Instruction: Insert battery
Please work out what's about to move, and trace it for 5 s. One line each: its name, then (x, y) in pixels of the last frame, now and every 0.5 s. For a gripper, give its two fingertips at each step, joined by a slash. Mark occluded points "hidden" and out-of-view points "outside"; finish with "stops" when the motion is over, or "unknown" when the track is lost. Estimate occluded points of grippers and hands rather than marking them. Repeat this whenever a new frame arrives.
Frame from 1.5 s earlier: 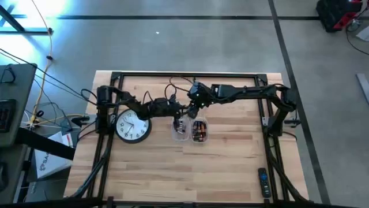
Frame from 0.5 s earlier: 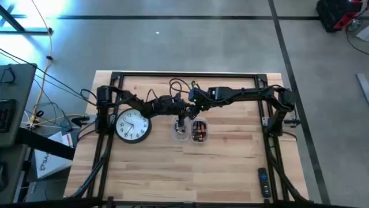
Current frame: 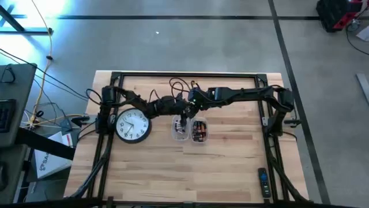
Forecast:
right gripper: (190, 115)/(190, 112) (189, 115)/(189, 111) (188, 114)/(188, 111) (188, 115)/(188, 112) (194, 122)/(196, 120) (197, 127)/(201, 126) (196, 126)/(200, 125) (194, 121)/(196, 119) (192, 118)/(193, 115) (194, 123)/(197, 120) (196, 128)/(200, 126)

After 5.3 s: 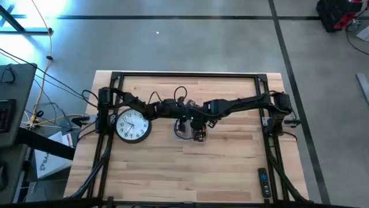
left gripper: (194, 114)/(194, 110) (194, 114)/(194, 109) (194, 114)/(194, 109) (193, 112)/(192, 107) (191, 108)/(190, 104) stops
right gripper: (197, 131)/(202, 129) (197, 131)/(202, 129) (198, 130)/(202, 129) (195, 122)/(197, 121) (189, 111)/(189, 108) (187, 108)/(186, 105) stops

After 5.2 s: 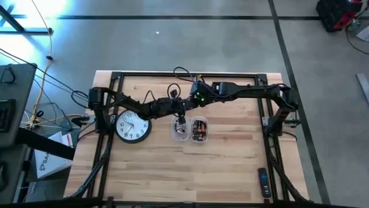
right gripper: (186, 108)/(185, 105) (187, 109)/(186, 105) (194, 118)/(197, 116) (196, 126)/(200, 125) (197, 133)/(202, 131) (196, 128)/(200, 128) (190, 116)/(192, 114) (187, 112)/(186, 109) (187, 112)/(186, 109) (186, 110)/(185, 107) (187, 113)/(187, 110)

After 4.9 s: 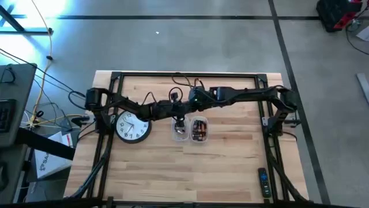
clear tub of silver batteries: (181, 128) (181, 128) (181, 128) (180, 133) (178, 138) (178, 139) (178, 139) (179, 139) (187, 138) (207, 136) (226, 131)
clear tub of black and copper batteries: (199, 130) (199, 130) (199, 130) (199, 130) (199, 130) (199, 130) (199, 130) (199, 130) (206, 129) (223, 126) (244, 121)
small black remote control: (191, 110) hidden hidden hidden hidden (191, 109) (182, 105) (174, 102) (173, 103) (173, 103) (174, 107)
left gripper: (191, 111)/(191, 106) (191, 112)/(191, 107) (192, 114)/(192, 110) (192, 118)/(192, 114) (191, 118)/(191, 114) (190, 109)/(190, 105) (180, 102)/(179, 98) (172, 98)/(171, 95) (171, 99)/(170, 96) (171, 100)/(170, 96) (172, 103)/(171, 100)
right gripper: (186, 110)/(185, 107) (192, 122)/(195, 120) (199, 129)/(202, 128) (197, 135)/(201, 133) (195, 137)/(201, 136) (196, 138)/(202, 137) (187, 142)/(190, 137) (182, 143)/(183, 136) (189, 142)/(191, 135) (205, 139)/(207, 133) (222, 134)/(224, 128)

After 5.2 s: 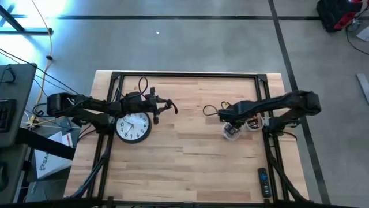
small black remote control: (175, 109) (185, 124) (197, 130) (200, 131) (201, 129) (201, 128) (201, 128) (198, 129) (193, 132) (188, 139) (186, 143)
left gripper: (172, 106)/(172, 102) (182, 120)/(182, 116) (193, 128)/(193, 123) (197, 128)/(197, 124) (199, 127)/(199, 123) (199, 126)/(199, 122) (199, 126)/(199, 122) (197, 128)/(197, 124) (192, 132)/(194, 128) (187, 140)/(190, 137) (184, 144)/(188, 141)
right gripper: (229, 131)/(231, 125) (210, 124)/(208, 117) (202, 122)/(199, 116) (199, 125)/(197, 117) (198, 127)/(197, 118) (196, 127)/(196, 119) (195, 127)/(195, 121) (195, 128)/(194, 123) (193, 130)/(192, 127) (191, 138)/(189, 135) (190, 142)/(188, 139)

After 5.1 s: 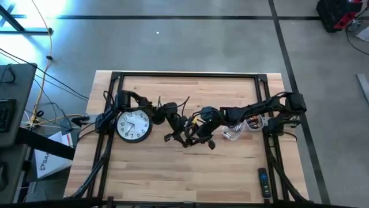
small black remote control: (186, 143) (192, 131) (196, 115) (197, 108) (197, 107) (197, 107) (196, 106) (197, 112) (197, 121) (193, 130) (191, 131)
left gripper: (184, 144)/(187, 142) (191, 132)/(193, 128) (196, 117)/(195, 113) (198, 111)/(195, 107) (198, 110)/(195, 107) (198, 110)/(195, 106) (197, 109)/(194, 106) (197, 115)/(195, 111) (196, 123)/(196, 119) (191, 130)/(193, 126) (189, 132)/(191, 128)
right gripper: (190, 143)/(187, 140) (191, 130)/(190, 125) (196, 121)/(199, 111) (200, 115)/(205, 105) (198, 114)/(203, 105) (196, 112)/(200, 106) (194, 110)/(197, 105) (193, 114)/(195, 109) (192, 121)/(193, 116) (192, 125)/(192, 121) (194, 121)/(196, 117)

